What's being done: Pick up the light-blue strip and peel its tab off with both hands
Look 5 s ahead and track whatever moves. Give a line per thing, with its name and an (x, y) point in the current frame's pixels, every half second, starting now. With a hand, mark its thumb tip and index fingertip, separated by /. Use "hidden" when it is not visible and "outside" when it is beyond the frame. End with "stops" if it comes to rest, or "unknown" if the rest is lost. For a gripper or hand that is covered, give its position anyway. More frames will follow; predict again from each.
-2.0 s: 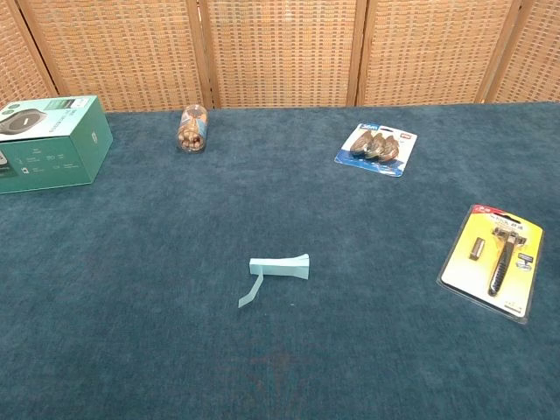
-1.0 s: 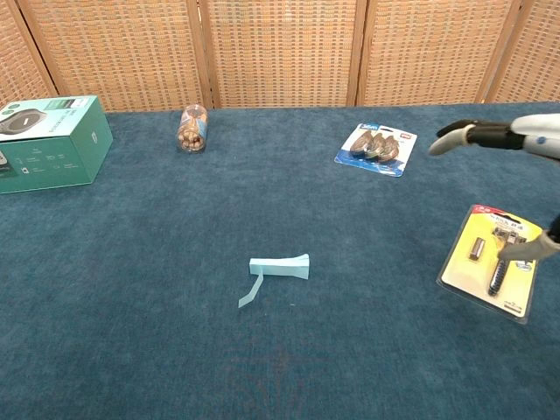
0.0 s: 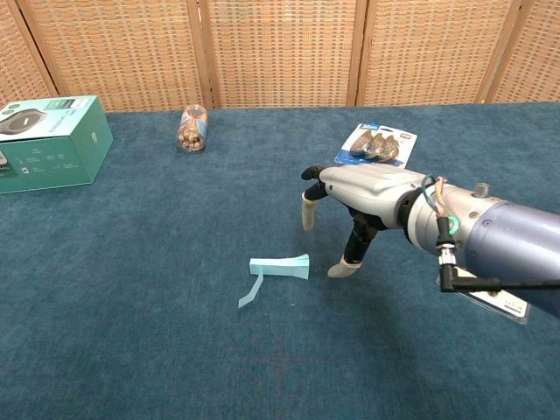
light-blue paper strip pad: (280, 267) (280, 267) (280, 267) (280, 267) (276, 266) (263, 255) (248, 241) (252, 229) (257, 220) (255, 205) (260, 201)
light-blue paper tab: (252, 290) (252, 290) (252, 290) (252, 290) (252, 294) (230, 281) (212, 264) (215, 248) (219, 236) (217, 219) (220, 217)
left robot hand: outside outside outside outside outside outside outside outside (26, 160)/(67, 134) (92, 199)/(190, 207) (175, 224)/(229, 236)
right robot hand: (329, 274)/(308, 229) (312, 281)/(293, 240) (297, 281)/(288, 252) (293, 272)/(291, 260) (292, 270)/(290, 258) (280, 260)/(280, 249) (268, 243)/(268, 232) (271, 232)/(269, 221) (274, 224)/(273, 213) (272, 207)/(271, 198) (277, 203)/(276, 193)

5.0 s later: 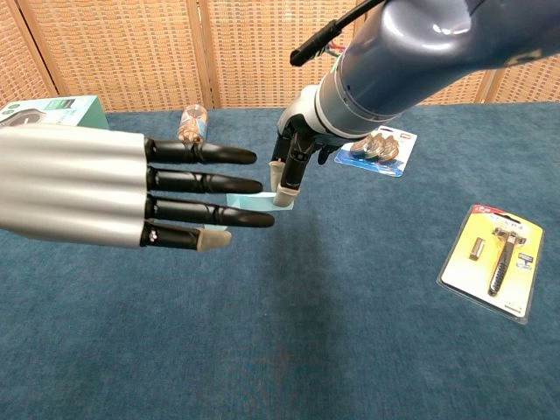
light-blue paper strip pad: (260, 201) (265, 197) (273, 196) (273, 203) (279, 208) (283, 204) (289, 204) (289, 204) (292, 206) (294, 204) (305, 199)
light-blue paper tab: (220, 217) (225, 211) (233, 210) (234, 215) (239, 221) (242, 217) (249, 215) (249, 216) (253, 215) (254, 214) (234, 206)
left robot hand: (175, 224)/(229, 236) (213, 229)/(239, 242) (223, 226)/(241, 237) (235, 226)/(248, 234) (248, 238)/(261, 247) (247, 232)/(257, 240) (250, 226)/(259, 232) (255, 225)/(261, 228) (255, 221)/(260, 224) (254, 219)/(259, 221) (234, 210)/(239, 211)
right robot hand: (277, 203)/(276, 193) (283, 199)/(282, 189) (292, 197)/(290, 188) (292, 204)/(290, 194) (297, 208)/(296, 197) (300, 205)/(298, 195) (308, 204)/(302, 196) (308, 205)/(303, 196) (312, 205)/(305, 197) (314, 204)/(309, 196) (325, 200)/(321, 191)

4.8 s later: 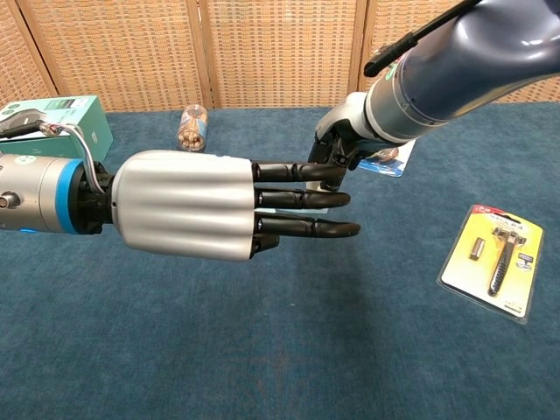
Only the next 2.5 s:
light-blue paper strip pad: (297, 202) (318, 195) (334, 201) (332, 217) (327, 270) (327, 270)
light-blue paper tab: (251, 210) (209, 199) (144, 199) (112, 245) (112, 274) (112, 274)
left robot hand: (251, 214)/(256, 216) (208, 202)/(214, 204) (141, 200)/(148, 202) (70, 198)/(130, 187) (18, 151)/(109, 106) outside
right robot hand: (318, 202)/(313, 193) (334, 197)/(333, 187) (350, 202)/(349, 192) (348, 218)/(347, 209) (341, 233)/(321, 167) (382, 174)/(347, 96)

